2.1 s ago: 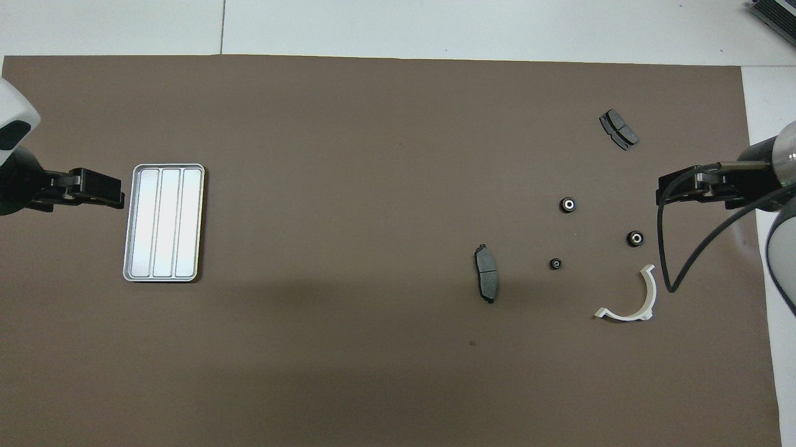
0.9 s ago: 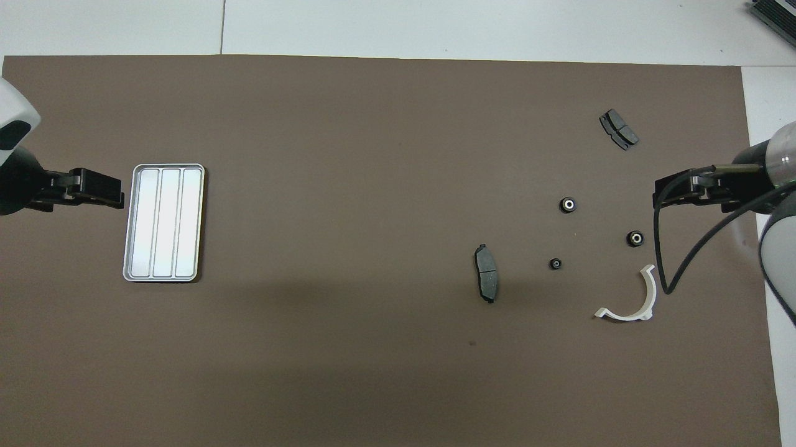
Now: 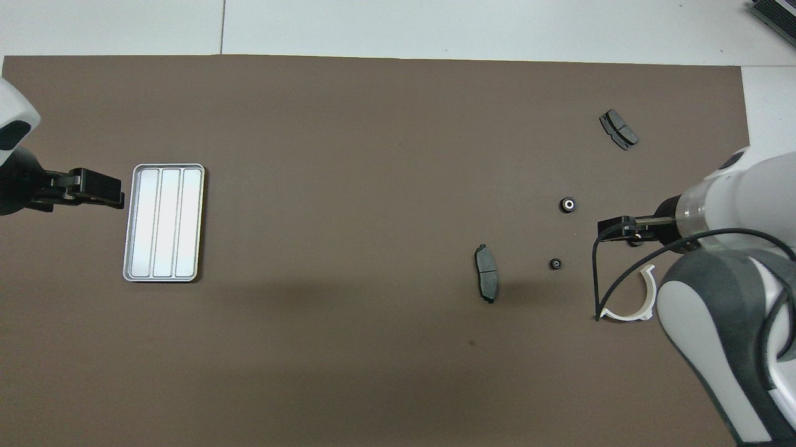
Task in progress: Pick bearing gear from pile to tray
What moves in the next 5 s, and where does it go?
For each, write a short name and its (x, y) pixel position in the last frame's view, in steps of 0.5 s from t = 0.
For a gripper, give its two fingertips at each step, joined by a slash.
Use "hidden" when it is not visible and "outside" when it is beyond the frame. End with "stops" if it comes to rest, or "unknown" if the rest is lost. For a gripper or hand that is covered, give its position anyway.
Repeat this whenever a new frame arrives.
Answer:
small black bearing gear: (556, 263) (556, 263) (556, 263) (556, 263) (556, 263) (555, 258) (531, 244) (489, 235) hidden hidden hidden
robot's left gripper: (116, 199)/(48, 203) (116, 199)/(48, 203) (116, 199)/(48, 203) (116, 199)/(48, 203) (116, 199)/(48, 203) (116, 199)/(48, 203) (116, 199)/(48, 203) (115, 192)/(46, 195) (111, 192)/(43, 195) (117, 193)/(50, 194) (168, 186)/(103, 194)
robot's right gripper: (658, 235)/(603, 235) (612, 253)/(564, 255) (601, 255)/(556, 257) (589, 261)/(546, 263) (578, 266)/(544, 269) (562, 267)/(552, 268) (541, 245)/(530, 245) (465, 242)/(454, 240) (383, 240)/(373, 237) (385, 252)/(361, 243) (445, 228)/(403, 211)

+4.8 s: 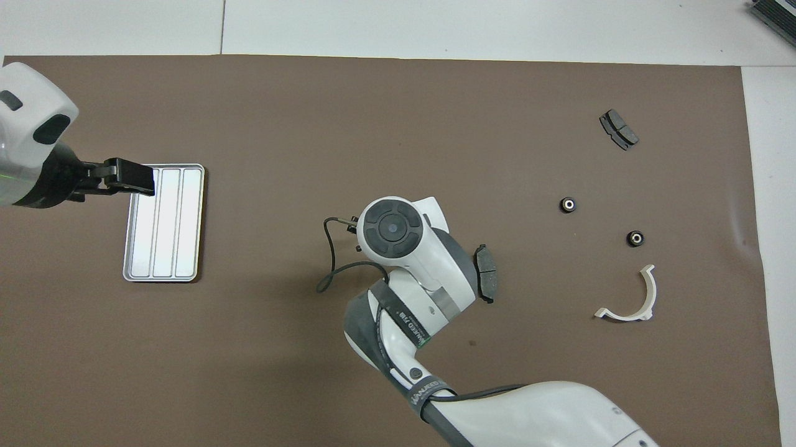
large black bearing gear: (567, 205) hidden hidden hidden (567, 205) (567, 204) (566, 201) (566, 190) (541, 182) (503, 183) (460, 200)
robot's left gripper: (148, 186)/(81, 192) (219, 186)/(156, 197) (292, 206)/(237, 213) (335, 237)/(286, 243) (359, 232)/(312, 239) (386, 226)/(342, 232) (394, 232)/(351, 237) (392, 232)/(356, 236) (387, 234)/(362, 236) (380, 235)/(367, 236) (371, 225)/(360, 226)
robot's right gripper: (410, 248)/(369, 231) (506, 203)/(464, 189) (562, 199)/(519, 196) (589, 204)/(548, 206) (587, 211)/(559, 213) (577, 205)/(561, 206) (577, 206)/(560, 207) (575, 200)/(562, 201) (553, 190)/(539, 190) (511, 192)/(498, 191) (469, 208)/(455, 207)

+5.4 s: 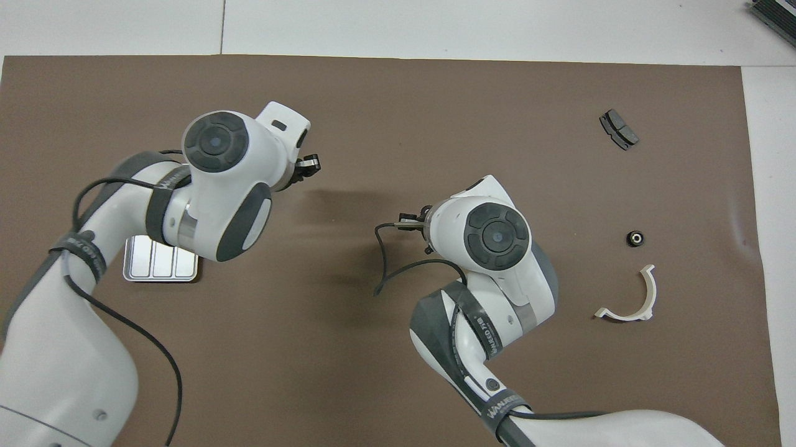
small black bearing gear: (298, 178) (224, 191) (162, 211) (165, 217) hidden (165, 217) stops
large black bearing gear: (428, 212) (405, 228) (388, 245) (388, 245) (388, 245) (388, 245) (388, 245) hidden hidden hidden hidden
large black bearing gear: (636, 238) (636, 238) (636, 238) (636, 238) (636, 238) (636, 238) (636, 238) (636, 238) (636, 238) (636, 238) (617, 223)
robot's left gripper: (300, 174)/(288, 177) (188, 175)/(176, 177) (163, 206)/(151, 207) (174, 204)/(133, 207) (206, 180)/(158, 188) (328, 197)/(283, 210) (390, 218)/(347, 225) (404, 230)/(361, 233) (402, 235)/(366, 235) (395, 237)/(372, 236) (390, 234)/(375, 234)
robot's right gripper: (436, 223)/(422, 222) (394, 248)/(381, 246) (423, 232)/(382, 223) (525, 207)/(480, 198) (622, 215)/(577, 214) (664, 232)/(621, 233) (658, 232)/(619, 233) (647, 232)/(624, 233) (645, 235)/(623, 236) (641, 236)/(625, 236) (624, 224)/(609, 224)

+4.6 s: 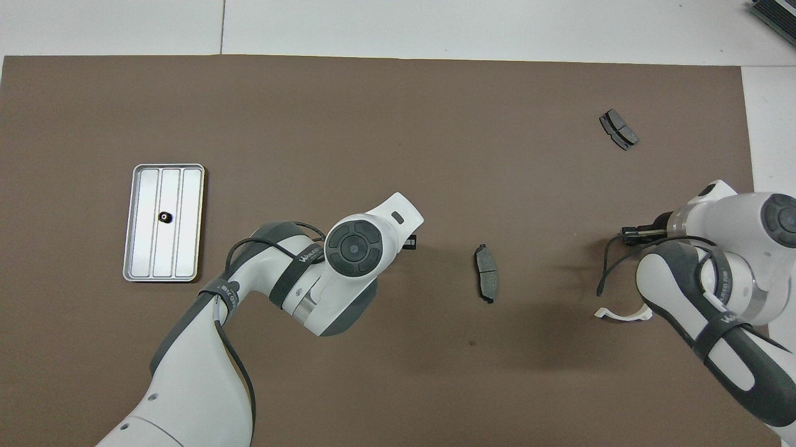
large black bearing gear: hidden hidden hidden (214, 186) (145, 222) (149, 243) (151, 251) (151, 251) hidden hidden (151, 251)
large black bearing gear: (636, 238) (611, 220) (522, 225) (450, 230) hidden (382, 255) stops
robot's left gripper: (393, 236)/(374, 236) (387, 231)/(372, 231) (331, 182)/(315, 185) (220, 171)/(203, 172) (148, 220)/(132, 218) (159, 243)/(135, 238) (146, 211)/(100, 201) (132, 195)/(83, 186) (177, 185)/(129, 183) (300, 209)/(254, 213) (365, 233)/(321, 239)
robot's right gripper: (641, 236)/(625, 236) (613, 222)/(597, 221) (530, 223)/(514, 219) (449, 237)/(433, 232) (394, 252)/(378, 247) (422, 240)/(379, 228) (510, 223)/(463, 211) (645, 204)/(590, 196) (740, 191)/(676, 182) (740, 211)/(675, 203) (733, 208)/(668, 202)

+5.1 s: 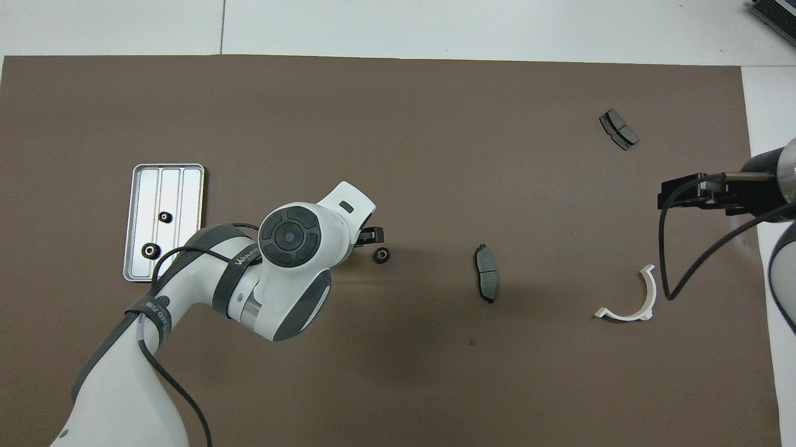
large black bearing gear: (382, 255) (382, 255) (382, 255) hidden hidden hidden hidden hidden (259, 200) (177, 206) (170, 216)
robot's left gripper: (368, 234)/(324, 239) (385, 234)/(341, 238) (399, 235)/(356, 237) (399, 242)/(362, 243) (393, 243)/(368, 244) (392, 246)/(370, 246) (389, 250)/(373, 250) (367, 224)/(350, 225) (259, 187)/(241, 188) (171, 203)/(154, 201) (181, 212)/(155, 208)

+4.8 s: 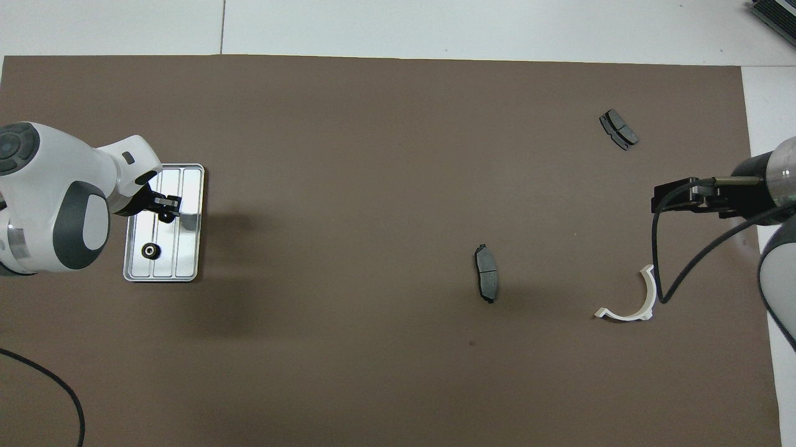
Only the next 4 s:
robot's left gripper: (175, 208)/(158, 206) (189, 212)/(145, 206) (188, 213)/(142, 208) (171, 205)/(121, 203) (159, 188)/(102, 186) (156, 188)/(99, 185) (157, 187)/(100, 185) (155, 182)/(98, 180) (136, 179)/(74, 177)

